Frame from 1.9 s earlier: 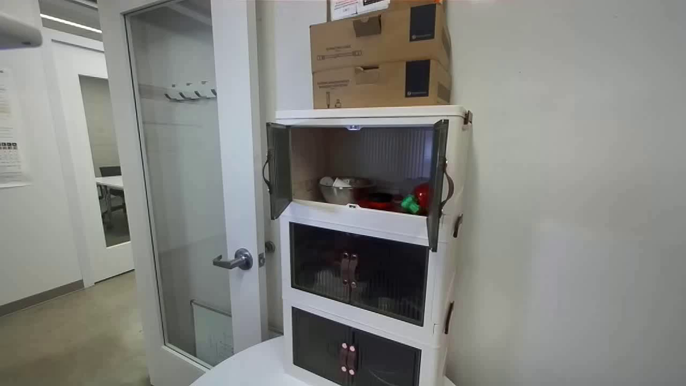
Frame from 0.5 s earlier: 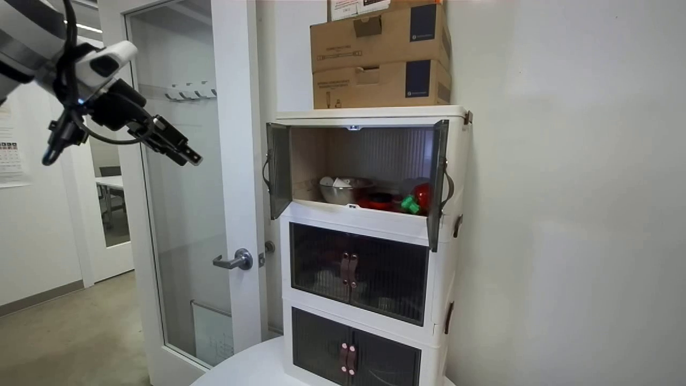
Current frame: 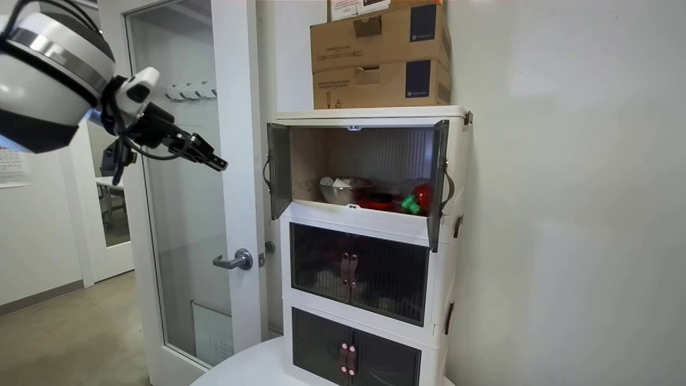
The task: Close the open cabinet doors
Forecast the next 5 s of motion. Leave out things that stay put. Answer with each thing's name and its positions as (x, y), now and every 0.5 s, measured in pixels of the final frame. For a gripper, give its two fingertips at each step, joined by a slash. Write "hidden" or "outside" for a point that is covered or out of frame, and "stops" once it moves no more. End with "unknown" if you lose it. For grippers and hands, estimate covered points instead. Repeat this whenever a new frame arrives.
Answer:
left-hinged dark translucent cabinet door: (280, 169) (280, 169) (293, 168) (306, 166) (318, 165) stops
gripper: (226, 165)/(222, 165) (251, 166)/(251, 166) (298, 167)/(298, 167) (326, 167)/(326, 167) (276, 151)/(276, 151) (221, 178)/(221, 178) (217, 178)/(214, 177) (208, 122)/(205, 147) (235, 118)/(230, 142) stops

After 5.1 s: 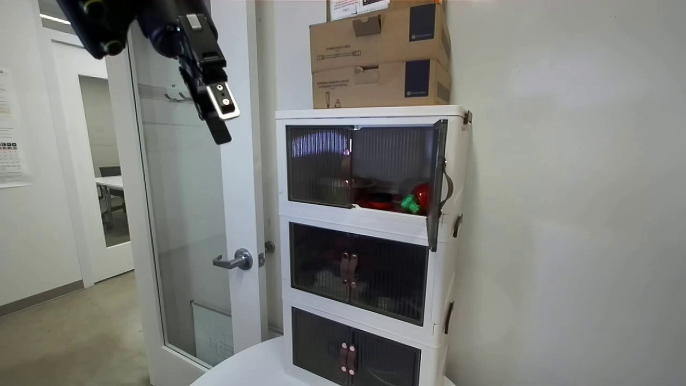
right-hinged dark translucent cabinet door: (437, 181) (437, 181) (437, 181) (437, 181) (437, 181) (437, 181) (437, 181) (413, 176) (389, 170) stops
gripper: (234, 119)/(229, 142) (319, 105)/(286, 137) (420, 107)/(358, 131) (549, 105)/(452, 127) outside/(655, 126) outside/(680, 137) (561, 170)/(561, 170) (424, 120)/(424, 120) (331, 82)/(331, 82) (355, 98)/(334, 94) (414, 95)/(365, 105)

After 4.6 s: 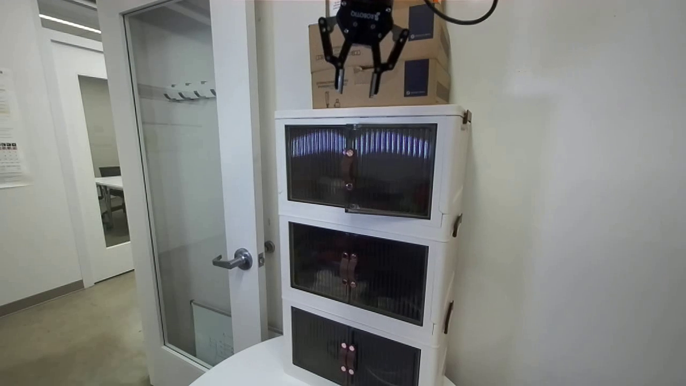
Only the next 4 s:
gripper: (369, 99)/(342, 96) (417, 100)/(366, 112) (404, 144)/(371, 151) (385, 143)/(380, 144) (384, 150)/(384, 150) (389, 175)/(372, 177) (403, 139)/(358, 148) (371, 129)/(335, 142) (320, 138)/(284, 147)

